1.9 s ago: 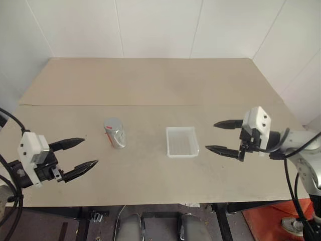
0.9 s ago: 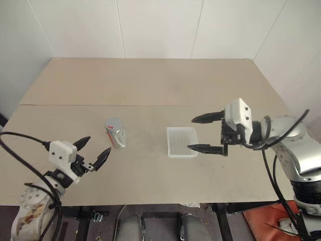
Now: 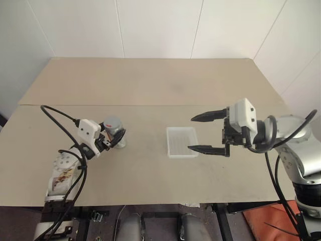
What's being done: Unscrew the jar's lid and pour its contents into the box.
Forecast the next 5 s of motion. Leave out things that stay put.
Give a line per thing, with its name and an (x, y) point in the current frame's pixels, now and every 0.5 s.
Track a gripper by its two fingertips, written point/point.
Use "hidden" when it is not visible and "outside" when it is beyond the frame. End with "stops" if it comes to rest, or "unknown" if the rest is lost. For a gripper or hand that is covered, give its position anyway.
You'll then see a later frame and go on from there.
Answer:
silver jar with red stripe: (116, 134) (119, 130) (138, 123) (143, 126) (145, 132) (139, 127) (138, 124) (134, 124) (131, 126) (137, 123) (132, 120)
gray lid with red mark: (112, 123) (118, 119) (136, 108) (141, 111) (143, 116) (136, 112) (136, 109) (132, 110) (129, 111) (134, 108) (130, 106)
left gripper: (110, 122)/(125, 129) (118, 118)/(131, 127) (138, 110)/(147, 127) (142, 113)/(152, 130) (145, 117)/(156, 138) (139, 113)/(150, 131) (138, 111)/(148, 127) (135, 111)/(146, 128) (132, 112)/(143, 129) (137, 110)/(148, 127) (132, 108)/(144, 123)
right gripper: (191, 119)/(188, 147) (182, 107)/(177, 137) (137, 94)/(130, 120) (133, 100)/(129, 122) (123, 105)/(136, 132) (139, 94)/(139, 123) (127, 91)/(117, 117) (138, 92)/(129, 115) (160, 86)/(150, 107) (130, 90)/(119, 116) (150, 88)/(140, 111)

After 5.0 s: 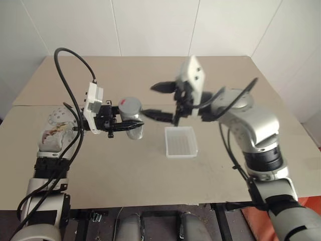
silver jar with red stripe: (132, 120) (135, 122) (138, 121) (140, 121) (148, 116) (161, 99) (182, 100) (181, 95) (152, 93) (143, 103) (140, 115)
gray lid with red mark: (130, 106) (133, 108) (157, 109) (182, 110) (215, 130) (217, 142) stops
left gripper: (132, 108)/(144, 123) (135, 110)/(147, 126) (138, 110)/(149, 125) (141, 109)/(152, 125) (149, 106)/(159, 120) (164, 91)/(173, 95) (189, 100)/(195, 104) (188, 96)/(194, 97) (150, 88)/(162, 93) (127, 97)/(141, 109) (110, 111)/(123, 130)
right gripper: (150, 88)/(140, 111) (147, 94)/(139, 120) (167, 97)/(158, 118) (186, 101)/(176, 115) (214, 122)/(204, 132) (218, 118)/(207, 132) (207, 118)/(200, 134) (203, 118)/(197, 134) (201, 115)/(195, 134) (204, 119)/(197, 138) (208, 124)/(201, 144)

